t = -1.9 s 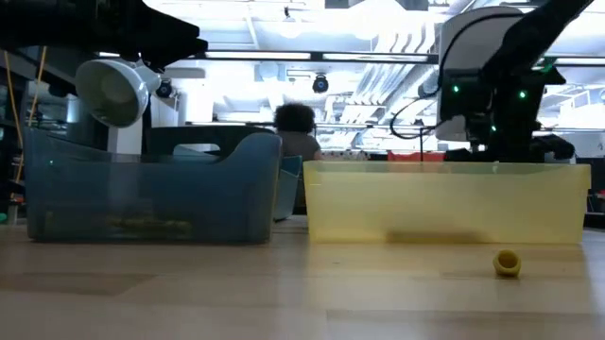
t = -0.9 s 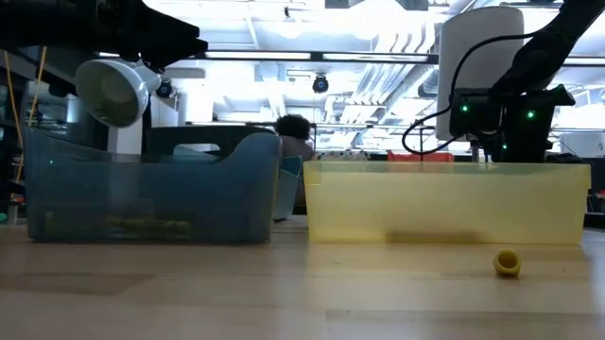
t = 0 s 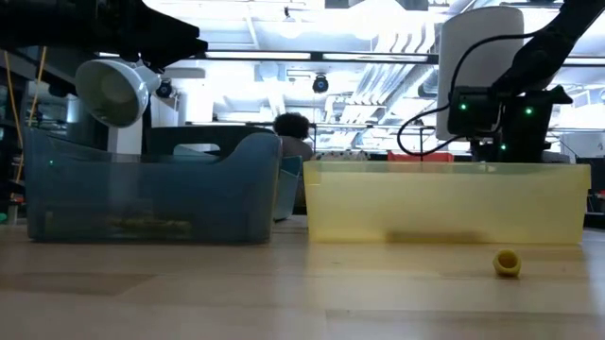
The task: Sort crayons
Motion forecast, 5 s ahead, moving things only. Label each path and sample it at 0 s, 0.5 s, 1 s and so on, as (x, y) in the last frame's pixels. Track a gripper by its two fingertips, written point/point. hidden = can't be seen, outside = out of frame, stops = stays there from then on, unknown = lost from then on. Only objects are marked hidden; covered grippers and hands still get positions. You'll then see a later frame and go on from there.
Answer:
robot's right gripper: (492, 222)/(515, 220) (491, 220)/(513, 217) (498, 219)/(508, 217) (506, 227)/(510, 226) (497, 214)/(497, 214) (489, 204)/(489, 204) (478, 210)/(487, 209) (482, 222)/(495, 220) (488, 226)/(489, 225) (486, 220)/(486, 220) (444, 171)/(444, 171)

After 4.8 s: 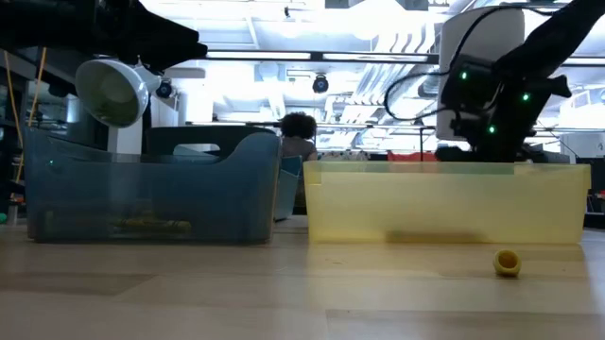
blue translucent bin: (153, 187) (153, 187) (153, 187) (153, 187) (153, 187) (153, 187) (154, 188) (155, 189) (155, 189) (166, 189) (208, 188)
yellow pencil: hidden (358, 72) (318, 65) (251, 54) (220, 56) (193, 57) (172, 123) (165, 212) (163, 217) (172, 221) (199, 220)
robot's left gripper: (205, 49)/(197, 37) (205, 48)/(197, 37) (206, 37)/(198, 26) (218, 40)/(214, 30) (223, 48)/(219, 39) outside outside outside outside outside outside
robot's right gripper: (468, 196)/(468, 196) (382, 110)/(382, 110) (343, 46)/(343, 46) (262, 51)/(262, 51) (216, 63)/(216, 63) (210, 58)/(210, 58) (150, 147)/(150, 147) (169, 197)/(169, 196) (160, 187)/(164, 186) (234, 166)/(234, 166) (304, 155)/(304, 149)

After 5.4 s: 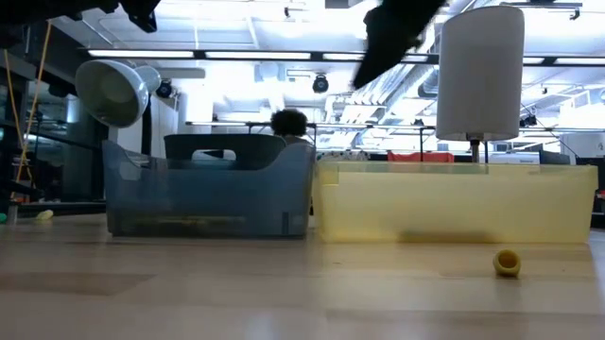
blue translucent bin: (209, 187) (209, 187) (209, 187) (209, 187) (209, 187) (209, 187) (209, 187) (192, 187) (185, 187) stops
yellow translucent bin: (455, 202) (455, 202) (455, 202) (455, 202) (455, 202) (455, 202) (455, 202) (439, 202) (432, 202) stops
yellow pencil: (199, 219) (199, 219) (199, 219) (199, 219) (199, 219) (199, 219) (199, 219) (188, 219) stops
robot's right gripper: (354, 88)/(357, 86) (418, 94)/(425, 97) (419, 130)/(427, 131) (477, 174)/(486, 173) (499, 175)/(509, 173) (513, 174)/(522, 171) (511, 194)/(519, 191) (479, 156)/(487, 153) (470, 194)/(478, 191) (453, 206)/(461, 205) (454, 221)/(462, 219)

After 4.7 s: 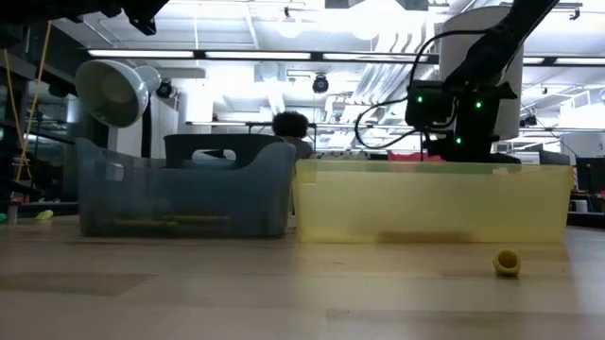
green crayon: hidden hidden hidden hidden (365, 99) (344, 94) (313, 88) (312, 88) (311, 90) (305, 90) (291, 56)
robot's left gripper: outside outside outside outside outside outside outside outside outside (193, 46)/(192, 45) (184, 56)/(193, 47)
robot's right gripper: (453, 213)/(461, 211) (456, 223)/(463, 221) (460, 214)/(461, 214) (403, 141)/(403, 141) (367, 103)/(367, 103) (346, 96)/(346, 96) (312, 96)/(312, 97) (312, 92)/(312, 92) (311, 92)/(311, 92) (308, 101)/(308, 101) (292, 60)/(292, 60)

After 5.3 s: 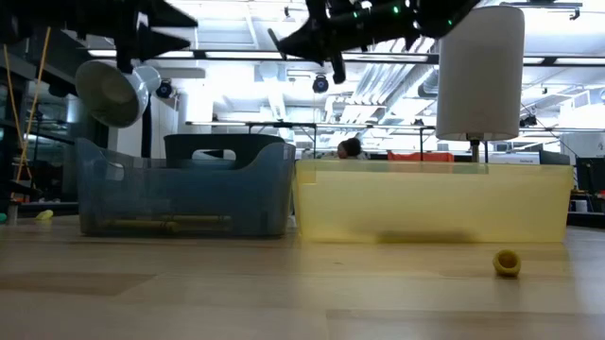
green crayon: (277, 44) (278, 37) (302, 68) (377, 64) (387, 29) (372, 1) hidden hidden hidden (248, 2) (144, 11)
robot's left gripper: (191, 41)/(197, 24) (198, 48)/(203, 31) (205, 54)/(208, 37) (225, 52)/(231, 36) (263, 30)/(270, 13) (260, 16)/(266, 2) outside outside outside outside outside
robot's right gripper: (278, 48)/(278, 49) (279, 40)/(280, 41) (306, 71)/(307, 71) (381, 68)/(382, 69) (389, 35)/(388, 36) outside/(372, 0) outside outside outside outside (339, 8)/(347, 25)

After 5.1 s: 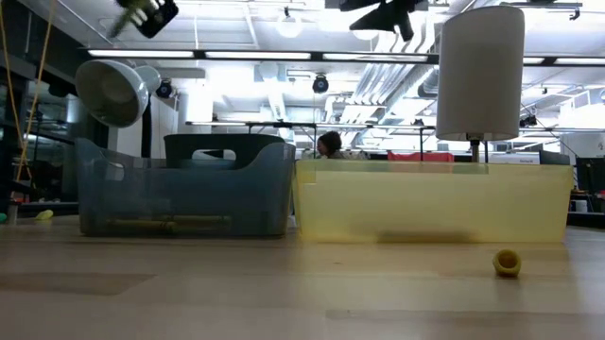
green crayon: (130, 12) (38, 78) (28, 144) (67, 184) (70, 216) (41, 265) (21, 272) (33, 268) (48, 262) stops
robot's left gripper: outside (10, 72)/(10, 72) (65, 122)/(65, 122) (104, 189)/(104, 189) (120, 196)/(106, 191) (109, 197)/(69, 179) outside outside outside outside outside
robot's right gripper: (340, 11)/(348, 27) (348, 33)/(355, 45) (351, 39)/(358, 50) (357, 48)/(362, 58) (359, 52)/(365, 61) (360, 52)/(365, 61) (361, 53)/(366, 63) (355, 43)/(362, 57) (348, 18)/(357, 41) (353, 24)/(362, 45) (356, 30)/(365, 49)

